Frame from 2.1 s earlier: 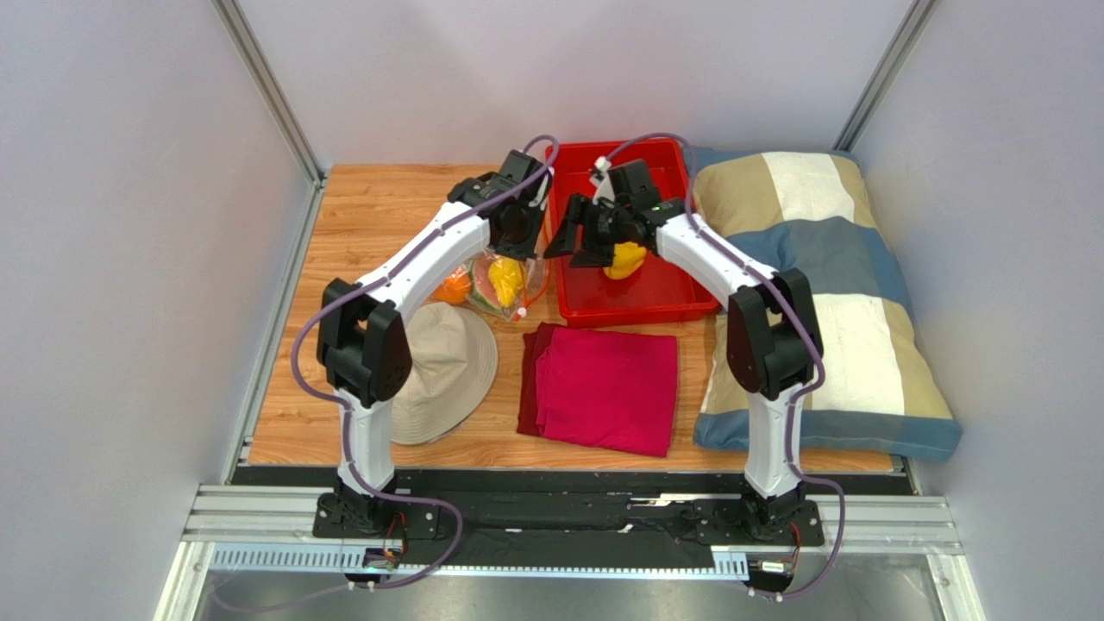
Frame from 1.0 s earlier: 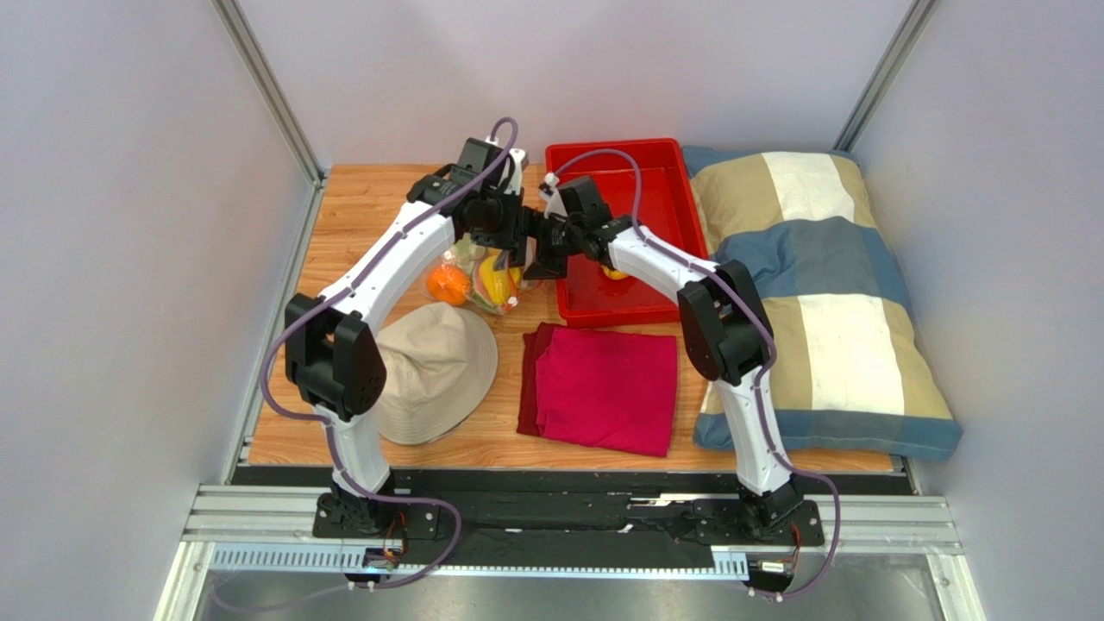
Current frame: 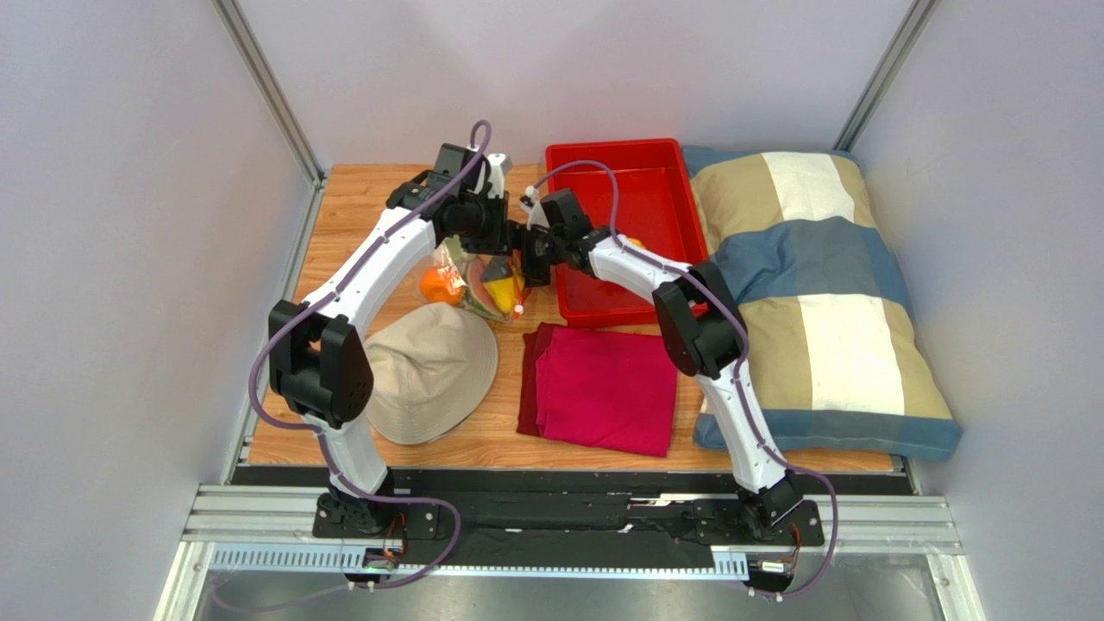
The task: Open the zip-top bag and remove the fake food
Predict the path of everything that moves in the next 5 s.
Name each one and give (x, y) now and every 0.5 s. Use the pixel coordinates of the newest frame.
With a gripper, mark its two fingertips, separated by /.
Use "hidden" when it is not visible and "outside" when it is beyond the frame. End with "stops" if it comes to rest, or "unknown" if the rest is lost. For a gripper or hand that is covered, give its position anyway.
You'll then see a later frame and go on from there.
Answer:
clear zip-top bag: (474, 276) (478, 278) (488, 279) (492, 284) (492, 285) (484, 274) (494, 268) (500, 263) (496, 262) stops
yellow fake pear: (502, 288) (524, 261) (589, 227) (661, 270) (661, 288) stops
fake watermelon slice: (483, 290) (491, 288) (497, 293) (500, 295) (499, 295) (494, 289) (508, 288) (519, 283) (518, 276) (518, 277) (505, 284)
fake orange: (443, 285) (445, 286) (452, 286) (455, 288) (455, 288) (446, 285) (467, 289) (474, 291) (472, 291) (471, 291) (463, 287)
white fake cauliflower with green leaves: (452, 255) (452, 255) (459, 257) hidden hidden (462, 255) (478, 250) (476, 248) (465, 250) stops
robot's left gripper: (511, 253)/(511, 253) (496, 243)/(507, 243) (493, 255)/(525, 253) (518, 252)/(554, 258) (512, 260)/(538, 265) (514, 251)/(514, 251) (515, 234)/(515, 234) (518, 242)/(518, 242) (524, 247)/(524, 247) (528, 248)/(528, 248) (502, 261)/(502, 261)
robot's right gripper: (485, 278)/(509, 283) (502, 247)/(531, 253) (592, 212)/(624, 219) (642, 261)/(681, 267) (633, 260)/(677, 265) (539, 250)/(561, 254) (499, 256)/(515, 256) (506, 254)/(539, 254) (488, 250)/(518, 251) (489, 253)/(505, 255) (510, 256)/(529, 261)

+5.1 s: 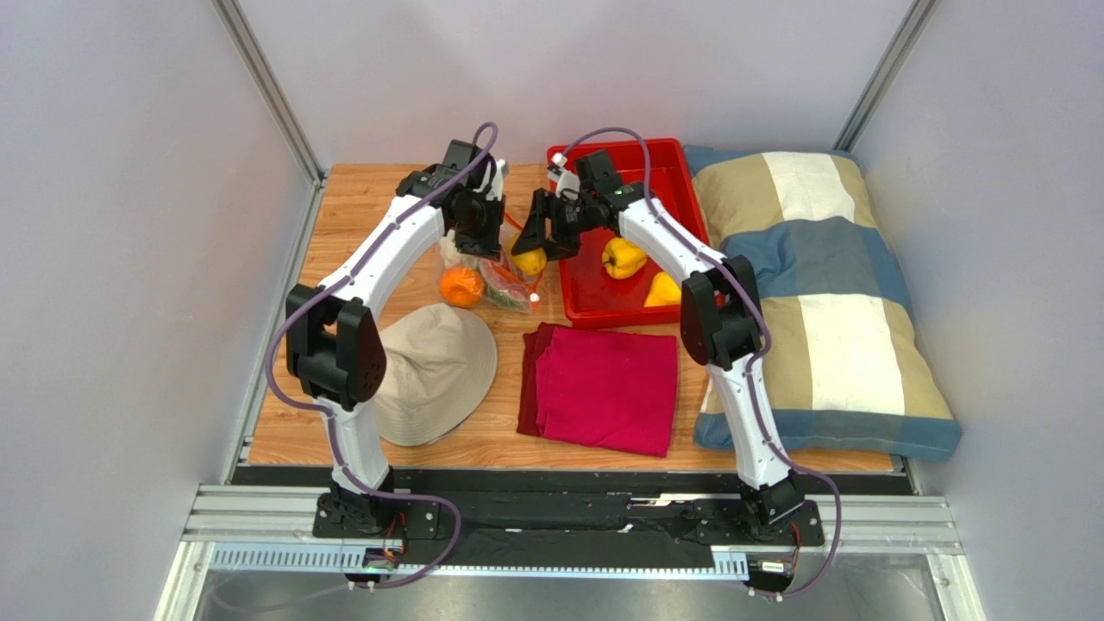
yellow-brown fake potato: (530, 260) (591, 228) (592, 273) stops
robot's left gripper: (499, 258)/(499, 258) (500, 252)/(500, 252) (505, 249)/(505, 249) (504, 243)/(504, 243) (515, 246)/(515, 246) (532, 258)/(532, 258) (532, 259)/(532, 259) (519, 250)/(528, 250) (460, 234)/(460, 234) (438, 237)/(438, 237) (440, 225)/(440, 225)
robot's right gripper: (514, 254)/(533, 260) (582, 227)/(604, 233) (583, 251)/(622, 255) (503, 256)/(515, 257) (497, 278)/(519, 282) (494, 283)/(508, 286) (495, 281)/(495, 281) (494, 283)/(509, 290) (483, 267)/(503, 275) (475, 251)/(494, 261) (469, 242)/(489, 255)

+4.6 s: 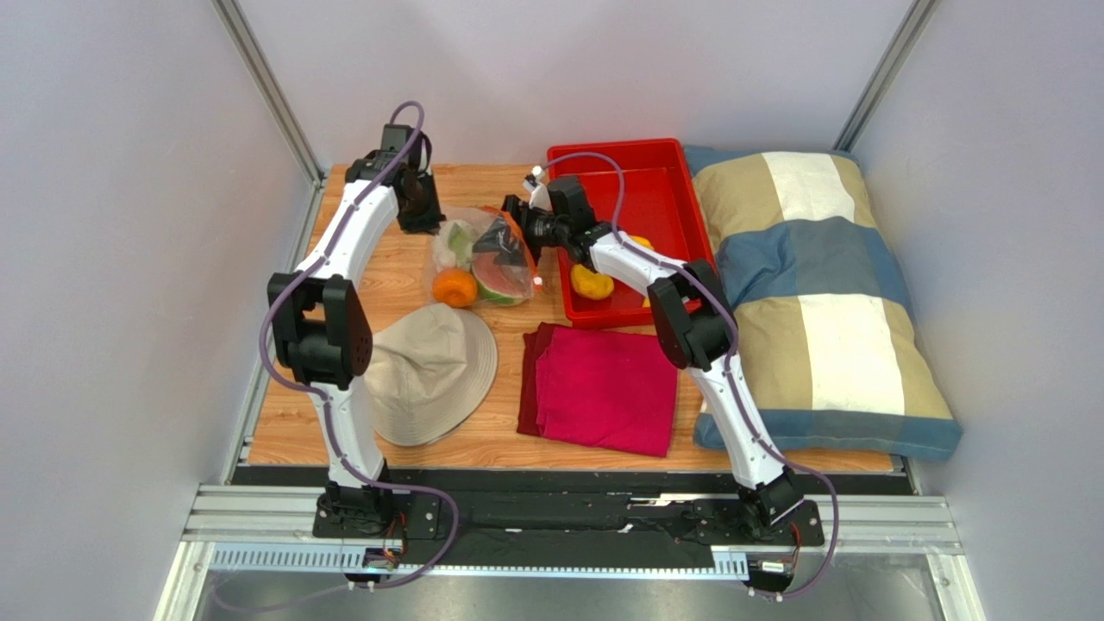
clear zip-top bag: (483, 257) (482, 254) (490, 253) (486, 253) (490, 255) (498, 256) (508, 262) (510, 267) (514, 249) (520, 224) (523, 213)
fake watermelon slice: (500, 278) (498, 273) (505, 274) (500, 275) (505, 276) (515, 276) (525, 282) (528, 285) (536, 266) (542, 242) (540, 236)
fake orange: (455, 288) (456, 286) (460, 284) (454, 279) (456, 279) (465, 280) (477, 289) (478, 294) (487, 273) (492, 247) (487, 239)
white fake cauliflower with green leaves: (455, 243) (452, 243) (467, 245) (463, 245) (462, 246) (475, 242) (484, 250) (484, 254) (498, 233) (502, 205) (493, 196)
robot's left gripper: (435, 232)/(435, 232) (444, 230)/(444, 230) (468, 225)/(468, 225) (479, 221)/(479, 221) (482, 213)/(492, 209) (508, 217)/(536, 219) (503, 206)/(530, 207) (518, 217)/(525, 218) (503, 230)/(503, 230) (475, 207)/(508, 213) (453, 251)/(483, 236)
robot's right gripper: (474, 249)/(494, 260) (468, 240)/(489, 253) (465, 238)/(486, 253) (470, 242)/(476, 247) (476, 244)/(479, 246) (484, 248)/(489, 251) (492, 252)/(498, 254) (490, 256)/(497, 258) (506, 245)/(512, 248) (512, 223)/(516, 228) (505, 200)/(509, 205)

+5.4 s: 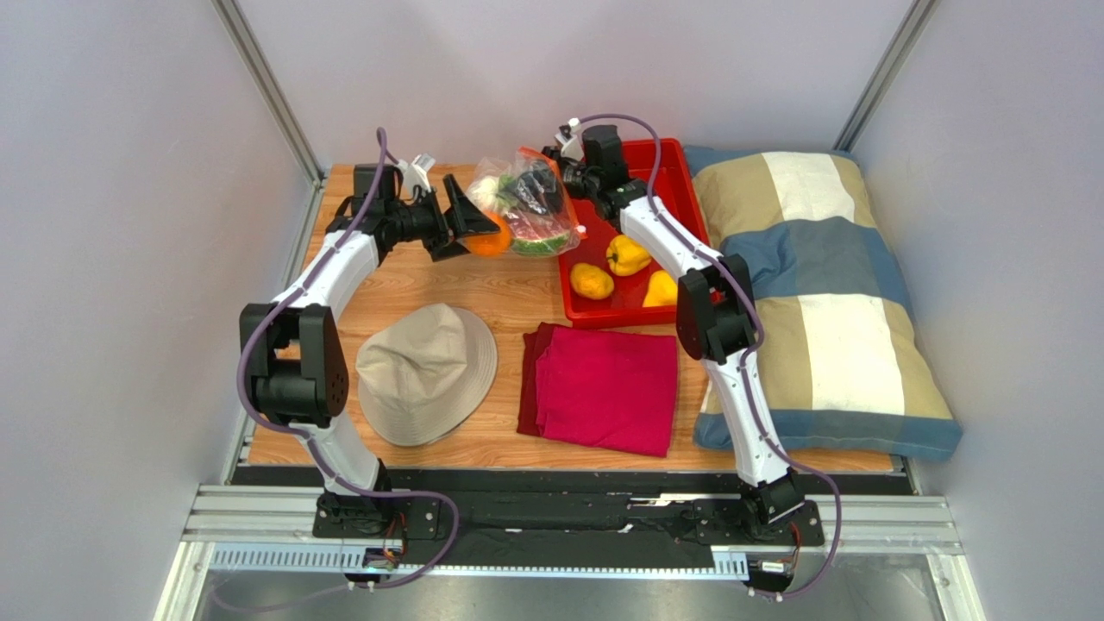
clear zip-top bag: (524, 207) (512, 219) (497, 239) (482, 244) (478, 248) (479, 252) (477, 257) (460, 268) stops
fake watermelon slice: (542, 233) (531, 247) (509, 267) (496, 269) (495, 274) (497, 280) (495, 283) (500, 276) (502, 276) (515, 274) (538, 263)
fake orange: (488, 235) (497, 243) (485, 259) (475, 264) (469, 269) (470, 272) (474, 264) (460, 270) (456, 284) stops
white fake cauliflower with green leaves: (492, 191) (488, 205) (497, 221) (483, 228) (477, 233) (476, 237) (474, 238) (455, 248) stops
robot's left gripper: (477, 247)/(499, 229) (470, 247)/(470, 247) (453, 251)/(453, 251) (442, 256)/(442, 256) (439, 260)/(439, 260) (439, 266)/(439, 266) (430, 267)/(445, 259) (476, 211)/(499, 213) (481, 219)/(512, 223) (492, 245)/(495, 245) (492, 244)/(492, 244)
robot's right gripper: (499, 196)/(503, 202) (501, 208)/(506, 214) (503, 225)/(508, 230) (499, 222)/(506, 230) (505, 236)/(534, 258) (510, 269)/(524, 279) (507, 274)/(511, 277) (508, 269)/(512, 272) (508, 270)/(512, 273) (512, 266)/(516, 269) (596, 228)/(600, 230)

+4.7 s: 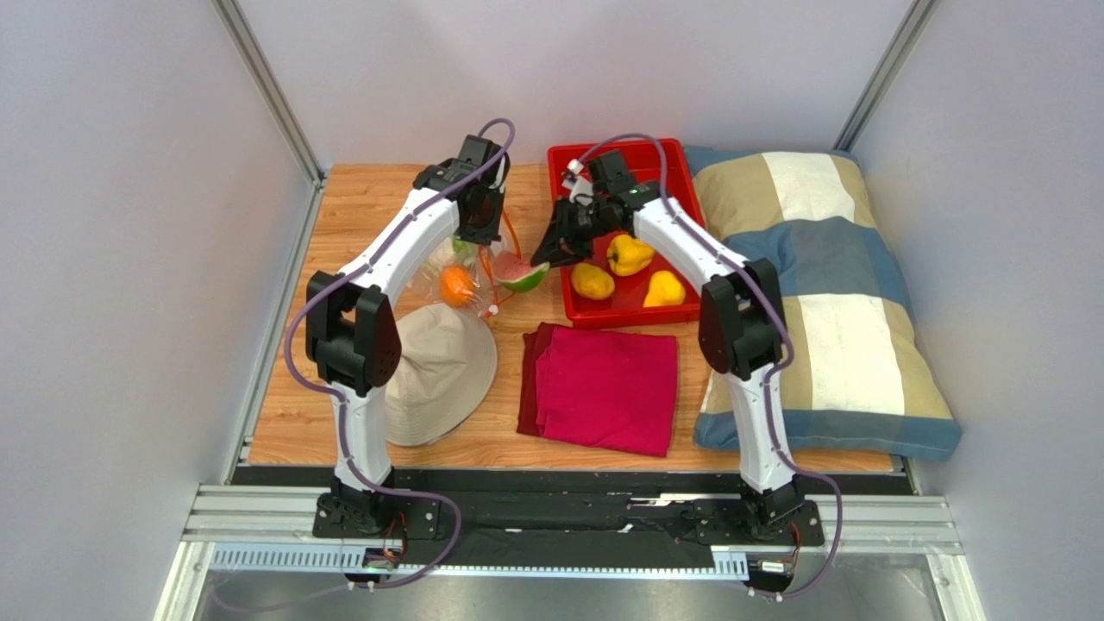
fake watermelon slice: (521, 273) (555, 254) (586, 236) (586, 236) (586, 236) (586, 236) hidden hidden hidden hidden (586, 236)
fake orange: (457, 285) (466, 286) (475, 288) (479, 288) (481, 287) (479, 288) (474, 288) stops
white fake cauliflower with green leaves: (450, 254) (458, 253) (466, 252) stops
robot's left gripper: (486, 243)/(486, 243) (498, 245)/(498, 245) (506, 246)/(506, 246) (505, 242)/(505, 242) (509, 238)/(509, 238) (508, 233)/(508, 233) (517, 237)/(517, 237) (493, 222)/(494, 222) (455, 276)/(455, 276) (463, 292)/(463, 292) (463, 275)/(463, 275)
robot's right gripper: (535, 262)/(539, 265) (632, 223)/(642, 228) (600, 233)/(629, 239) (510, 255)/(519, 255) (497, 267)/(512, 267) (487, 276)/(505, 276) (486, 281)/(508, 282) (488, 278)/(499, 281) (479, 273)/(495, 280) (467, 275)/(484, 281) (469, 283)/(488, 288)

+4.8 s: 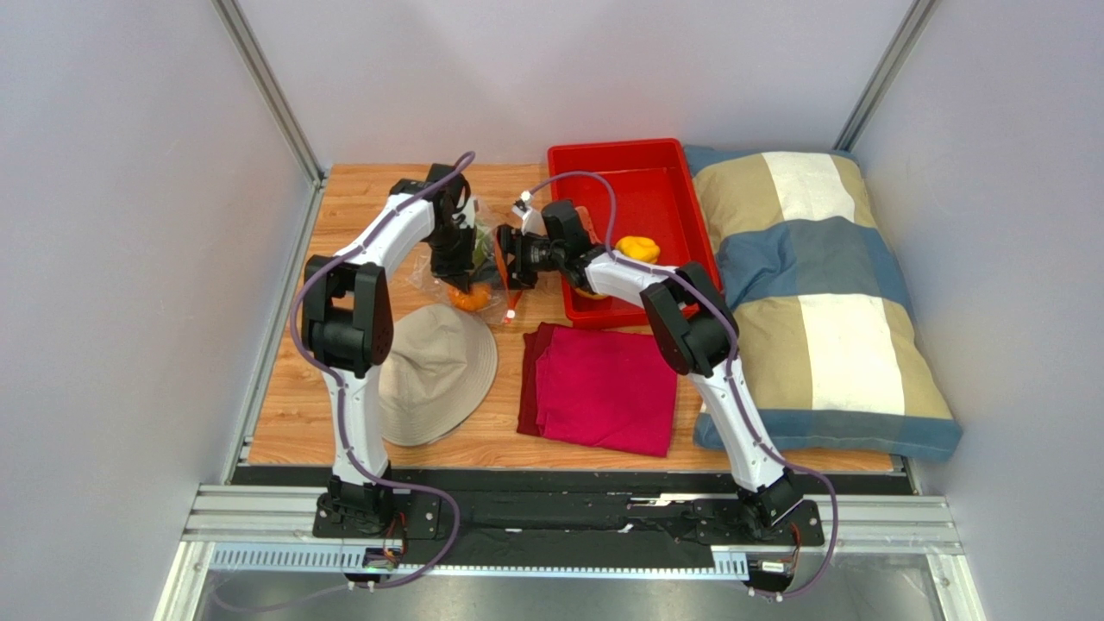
clear zip-top bag: (469, 262) (468, 262) (481, 266) (478, 268) (475, 274) (488, 283) (489, 284) (489, 276) (484, 268) stops
fake orange: (469, 293) (468, 290) (491, 293) (500, 284) (547, 263) (633, 224) hidden hidden (642, 228) stops
robot's left gripper: (469, 291)/(469, 291) (443, 273)/(443, 273) (469, 298)/(469, 298) (466, 262)/(477, 261) (495, 226)/(516, 221) (529, 236)/(559, 241) (515, 251)/(546, 263) (522, 252)/(522, 252) (519, 237)/(519, 237) stops
robot's right gripper: (471, 281)/(489, 286) (471, 282)/(489, 288) (477, 288)/(493, 293) (487, 280)/(504, 287) (523, 264)/(545, 267) (630, 217)/(665, 229) (613, 242)/(653, 253) (556, 256)/(584, 266) (506, 272)/(527, 282) (500, 260)/(520, 274) (519, 270)/(548, 281)

